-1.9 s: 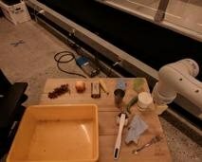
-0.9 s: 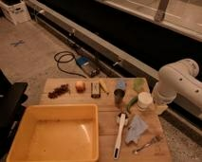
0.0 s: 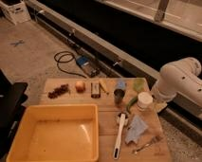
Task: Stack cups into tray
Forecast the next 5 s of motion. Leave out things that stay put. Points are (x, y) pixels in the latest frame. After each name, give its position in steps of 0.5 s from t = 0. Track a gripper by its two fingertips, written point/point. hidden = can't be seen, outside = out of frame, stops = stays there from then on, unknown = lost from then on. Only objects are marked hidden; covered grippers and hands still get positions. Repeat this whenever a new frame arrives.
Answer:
dark metal cup: (119, 96) (119, 96) (119, 96) (119, 96) (119, 96) (119, 96) (119, 96) (119, 96) (119, 97) (119, 94) (122, 82)
robot's right gripper: (154, 112)/(149, 94) (139, 107)/(133, 89) (124, 105)/(115, 88) (119, 105)/(111, 89) (119, 105)/(112, 89) (120, 105)/(114, 90) (122, 106)/(116, 91) (121, 107)/(116, 93) (117, 103)/(116, 100) (117, 101)/(116, 100) (118, 90)/(118, 89)

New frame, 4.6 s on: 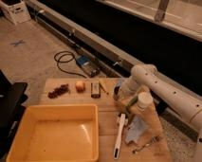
dark metal cup: (118, 93) (122, 80) (129, 76) (135, 72) (141, 72) (146, 73) (144, 75) (141, 76) (140, 78) (139, 81) (139, 83)
robot's right gripper: (117, 100)/(116, 99) (119, 88)/(119, 87) (132, 78)/(132, 77) (133, 78)/(133, 77) (140, 76)/(140, 74) (144, 77)/(144, 76) (142, 79)/(142, 78) (140, 80)/(140, 79) (138, 82)/(137, 79) (138, 88)/(137, 76) (139, 90)/(138, 75)

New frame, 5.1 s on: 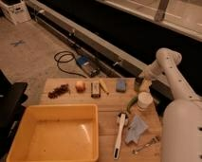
dark metal cup: (139, 84) (139, 83) (140, 82) (140, 83) (140, 83) (140, 84) (139, 84) (139, 84) (139, 83) (136, 81) (126, 84)
translucent green cup: (139, 85) (139, 85) (139, 85) (139, 85) (139, 85) (139, 86) (139, 86) (139, 85) (139, 84) (136, 82) (126, 86)
white paper cup: (145, 101) (145, 101) (145, 101) (145, 101) (146, 102) (152, 123) (155, 135) stops
robot's right gripper: (139, 90)/(138, 75) (139, 91)/(137, 76) (139, 90)/(138, 75) (139, 90)/(137, 74) (139, 92)/(138, 76) (140, 93)/(139, 78) (139, 94)/(138, 79) (136, 94)/(135, 84) (136, 89)/(136, 88) (136, 85)/(136, 84) (124, 85)/(124, 84)

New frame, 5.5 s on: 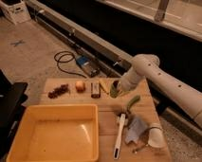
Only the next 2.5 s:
dark metal cup: (116, 88) (116, 88) (105, 85) (97, 94) (89, 103) (83, 110)
translucent green cup: (115, 89) (115, 90) (105, 87) (97, 96) (89, 104) (83, 112)
robot's right gripper: (116, 93)/(116, 92) (116, 95)/(115, 93) (110, 92)/(109, 91) (93, 101)/(92, 99) (87, 115)/(86, 115) (87, 116)/(85, 116)

